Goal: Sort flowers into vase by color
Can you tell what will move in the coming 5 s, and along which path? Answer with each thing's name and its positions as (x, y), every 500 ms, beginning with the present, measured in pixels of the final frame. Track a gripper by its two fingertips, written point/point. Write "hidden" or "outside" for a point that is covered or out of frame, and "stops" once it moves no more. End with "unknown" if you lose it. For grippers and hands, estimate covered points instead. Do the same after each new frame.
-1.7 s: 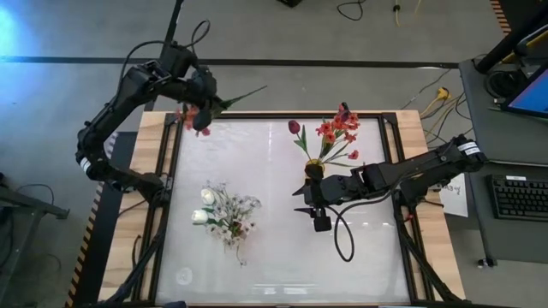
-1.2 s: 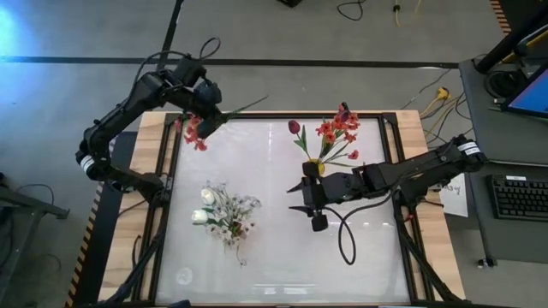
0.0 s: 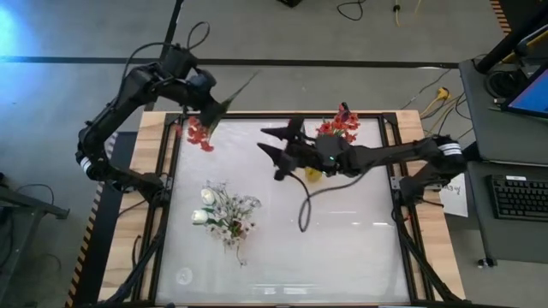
red flower bunch with green stem: (209, 125) (209, 135) (214, 138) (218, 141) (220, 143) (227, 130) (252, 105) (290, 110) (332, 163) (347, 197) (349, 207)
robot's left gripper: (225, 110)/(225, 110) (223, 119)/(223, 119) (229, 126)/(229, 126) (236, 125)/(236, 125) (238, 120)/(239, 122) (233, 104)/(232, 113) (215, 85)/(214, 99) (222, 118)/(217, 133) (234, 191)/(227, 208) (225, 258)/(212, 270) (226, 264)/(213, 277)
robot's right gripper: (259, 142)/(262, 130) (245, 122)/(247, 112) (244, 113)/(245, 105) (245, 109)/(244, 105) (244, 108)/(244, 107) (255, 96)/(255, 96) (283, 72)/(283, 72) (308, 91)/(308, 91) (323, 148)/(323, 147) (345, 201)/(345, 201) (349, 219)/(349, 219)

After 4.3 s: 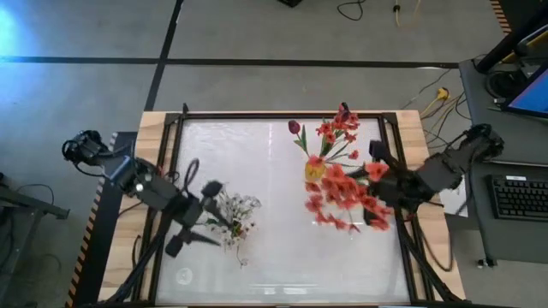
red flower bunch with green stem: (347, 193) (348, 203) (350, 213) (351, 226) (350, 242) (352, 245) (357, 198) (341, 146) (338, 134) (326, 135) (319, 140)
robot's left gripper: (231, 227)/(222, 242) (227, 263)/(214, 275) (219, 270)/(205, 283) (212, 288)/(199, 301) outside (267, 296)/outside (254, 283)/(246, 301) (235, 250)/(229, 269) (225, 231)/(220, 251) (231, 214)/(231, 232) (231, 212)/(232, 230)
robot's right gripper: (333, 177)/(333, 177) (351, 215)/(351, 215) (347, 223)/(347, 223) (341, 234)/(341, 234) (329, 246)/(329, 246) (331, 256)/(331, 256) (325, 202)/(325, 202) (323, 162)/(323, 161) (323, 149)/(323, 149) (315, 151)/(315, 151) (312, 155)/(312, 154)

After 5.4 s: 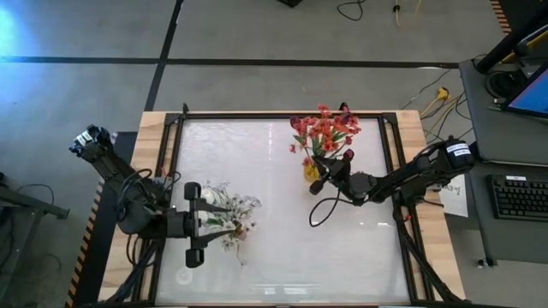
red flower bunch with green stem: (319, 140) (314, 145) (311, 145) stops
robot's left gripper: (231, 212)/(232, 230) (231, 206)/(233, 223) (213, 210)/(213, 228) (177, 266)/(165, 282) (185, 269)/(183, 273) (197, 261)/(197, 261) (208, 240)/(208, 240) (215, 227)/(215, 227) (222, 211)/(222, 211) (226, 202)/(226, 202) (223, 198)/(223, 198)
robot's right gripper: (311, 156)/(312, 155) (308, 159)/(315, 153) (311, 166)/(319, 158) (315, 184)/(321, 173) (322, 196)/(325, 182) (340, 196)/(340, 182) (355, 188)/(354, 175) (359, 185)/(359, 174) (367, 178)/(367, 169) (367, 177)/(367, 169) (372, 172)/(372, 164)

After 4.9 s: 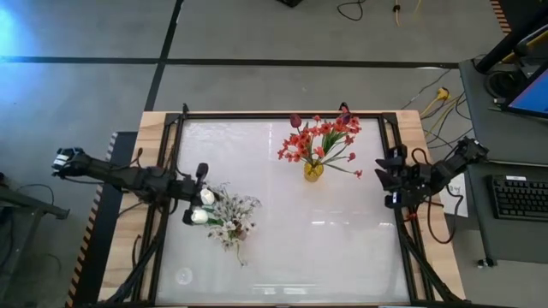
robot's left gripper: (225, 200)/(225, 200) (216, 187)/(216, 187) (206, 178)/(206, 178) (207, 178)/(207, 178) (214, 181)/(214, 181) (215, 183)/(215, 183) stops
robot's right gripper: (369, 174)/(370, 167) (377, 166)/(378, 160) (381, 158)/(381, 154) (382, 156)/(383, 152) (369, 169)/(369, 165) (367, 171)/(368, 167) (367, 171)/(368, 167) (355, 172)/(356, 169) (346, 175)/(346, 172) stops

